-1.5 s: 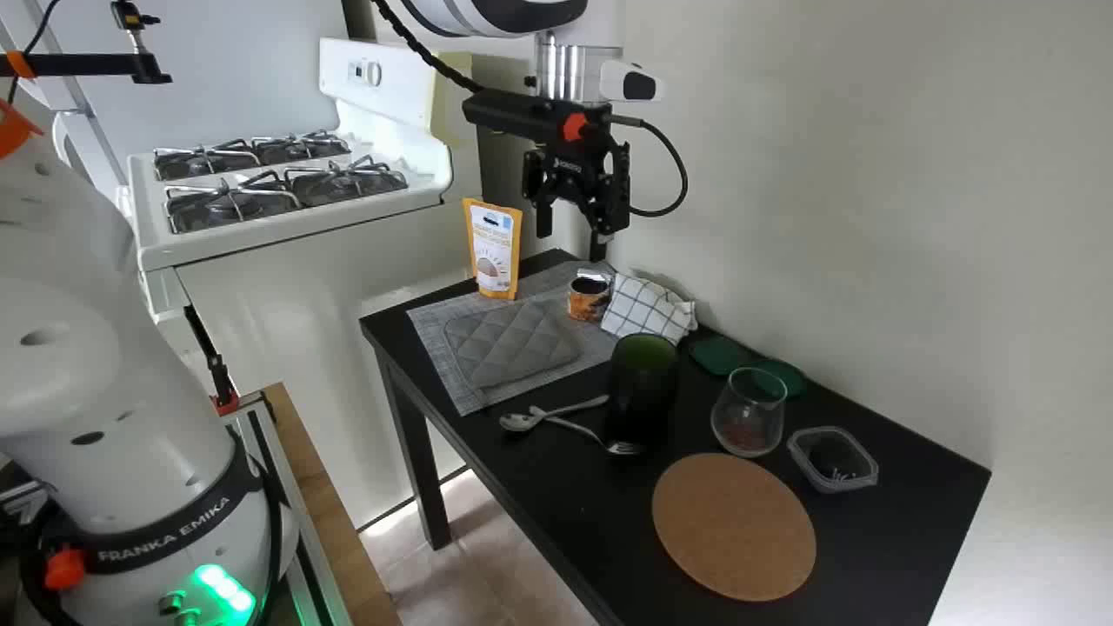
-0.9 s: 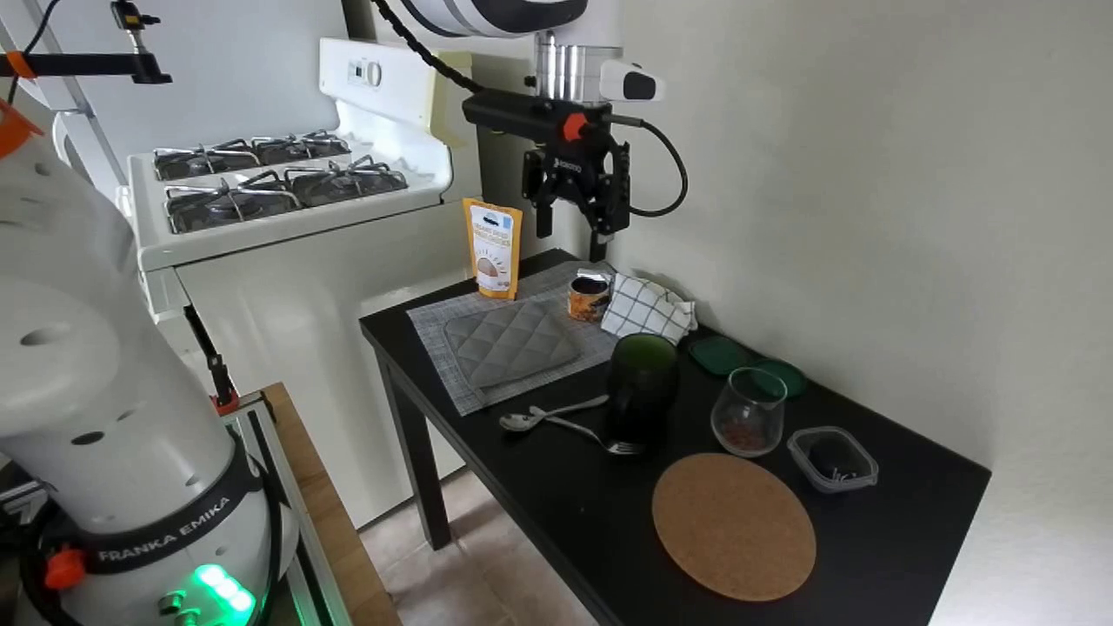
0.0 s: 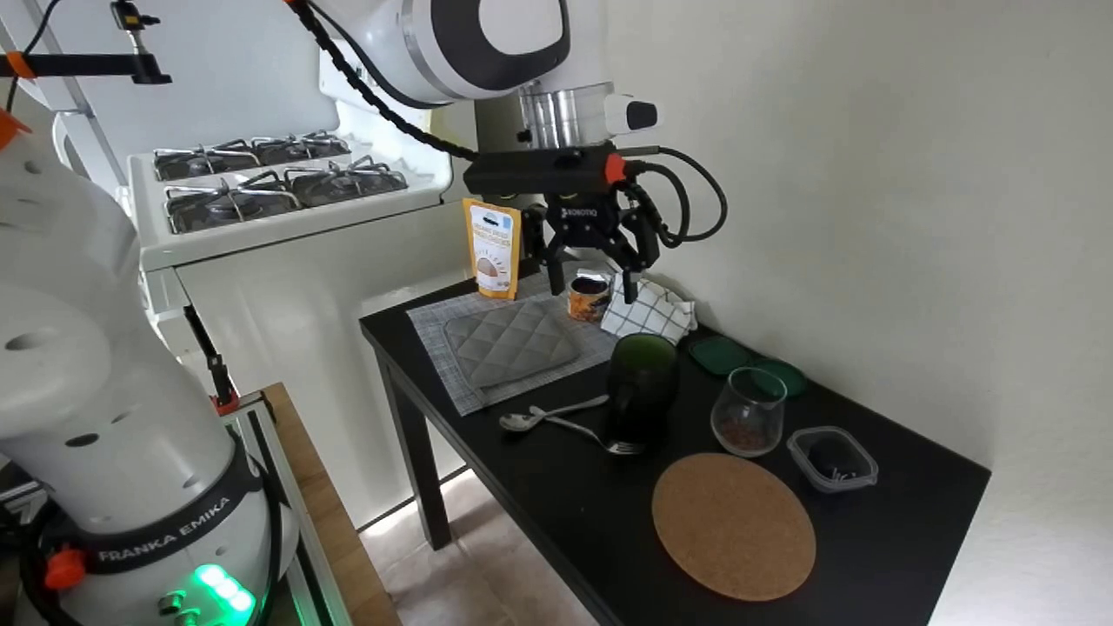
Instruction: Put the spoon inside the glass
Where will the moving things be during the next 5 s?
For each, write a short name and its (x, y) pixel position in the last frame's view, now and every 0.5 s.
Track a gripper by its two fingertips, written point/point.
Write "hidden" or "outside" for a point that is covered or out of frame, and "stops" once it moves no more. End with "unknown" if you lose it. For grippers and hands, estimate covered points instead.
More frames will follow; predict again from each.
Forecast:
gripper: (629, 299)/(561, 293) (625, 308)/(558, 299) (596, 342)/(538, 322) (586, 346)/(535, 319) (560, 355)/(532, 312) (519, 379)/(511, 332) (514, 379)/(509, 332) (527, 379)/(521, 333) (543, 393)/(529, 347) (554, 398)/(532, 355) (566, 404)/(545, 367)

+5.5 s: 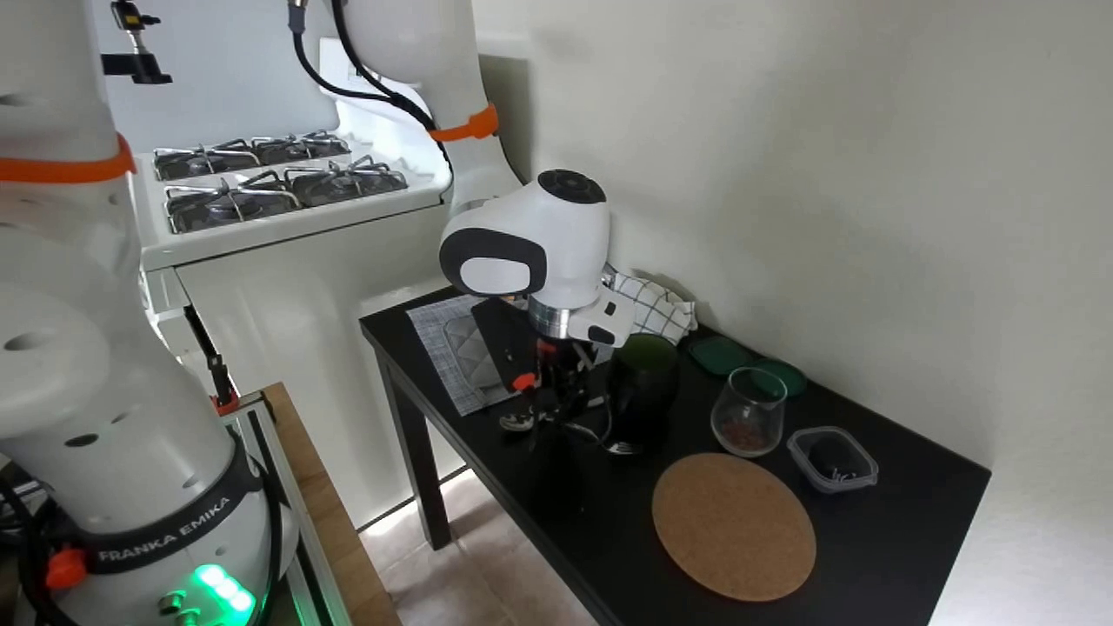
metal spoon: (553, 414) (553, 414) (553, 414) (552, 411) (546, 394) (547, 353) (586, 268) (694, 210) (777, 219) (803, 303) (852, 303)
gripper: (565, 418)/(547, 387) (564, 409)/(545, 376) (572, 416)/(552, 382) (571, 412)/(562, 397) (568, 404)/(566, 400) (551, 361)/(548, 357) (589, 270)/(587, 266) (709, 204)/(706, 198) (800, 202)/(795, 198) (846, 295)/(842, 289) (825, 325)/(822, 319)

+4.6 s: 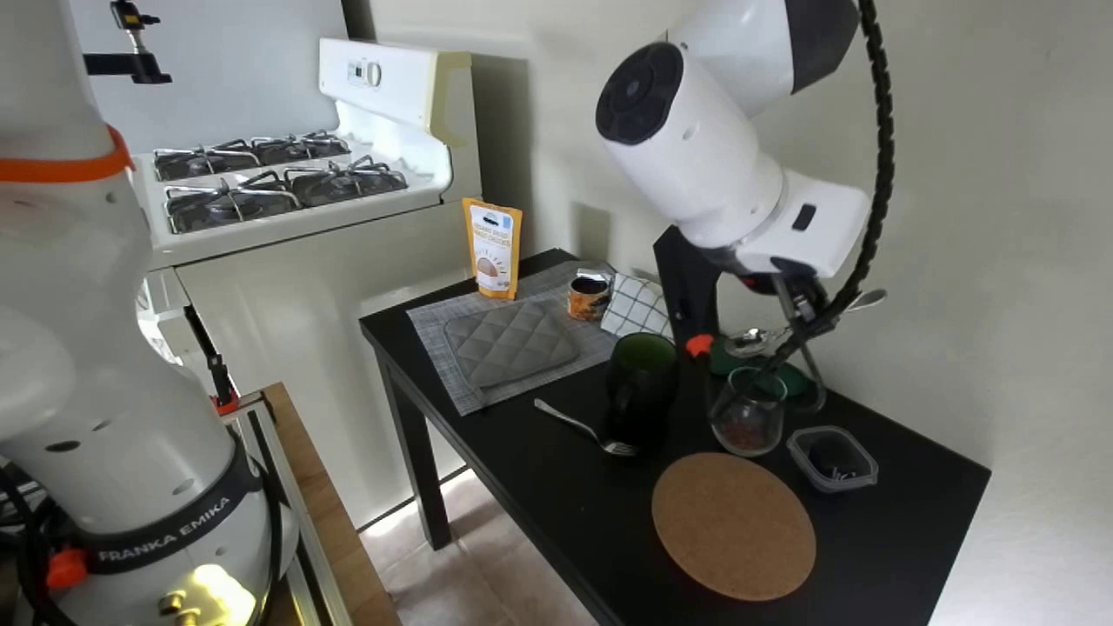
metal spoon: (807, 322) (864, 298) (909, 281) (876, 299) (811, 323) (765, 331) (779, 323) (787, 322) (793, 323) (793, 336) (793, 348)
gripper: (828, 320)/(824, 313) (847, 310)/(843, 304) (944, 273)/(937, 267) (898, 288)/(891, 283) (830, 313)/(824, 309) (767, 322)/(762, 317) (812, 308)/(807, 303) (826, 311)/(821, 307) (813, 314)/(808, 309) (827, 327)/(822, 323) (826, 339)/(822, 335)

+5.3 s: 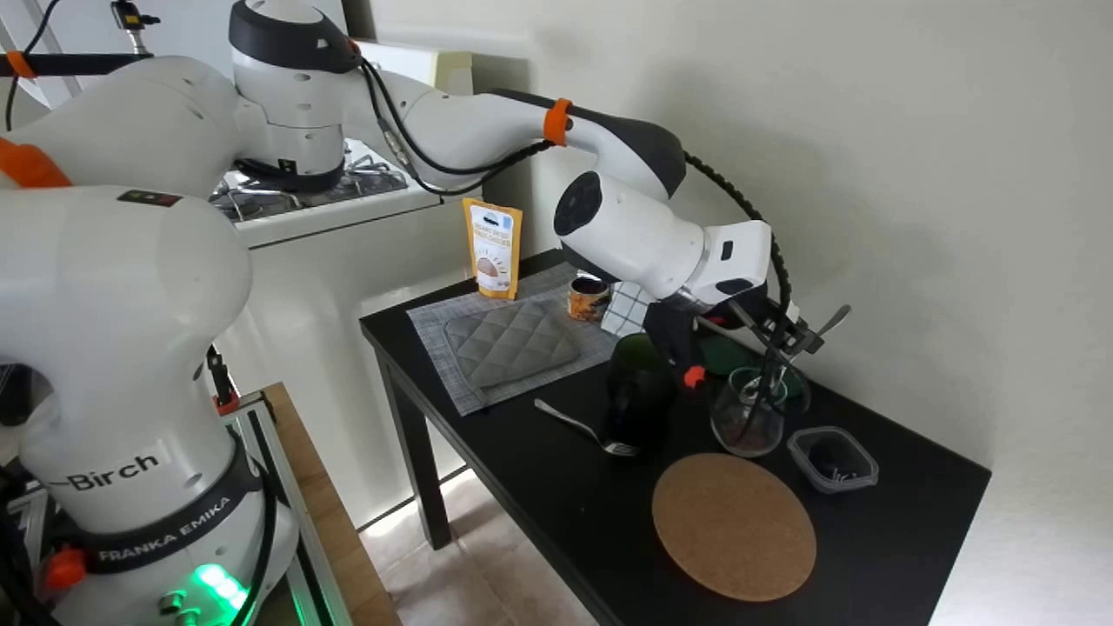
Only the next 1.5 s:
metal spoon: (793, 356) (779, 370) (766, 383) (755, 393)
gripper: (810, 350)/(806, 346) (784, 377)/(780, 374) (785, 391)/(771, 376) (795, 386)/(767, 345)

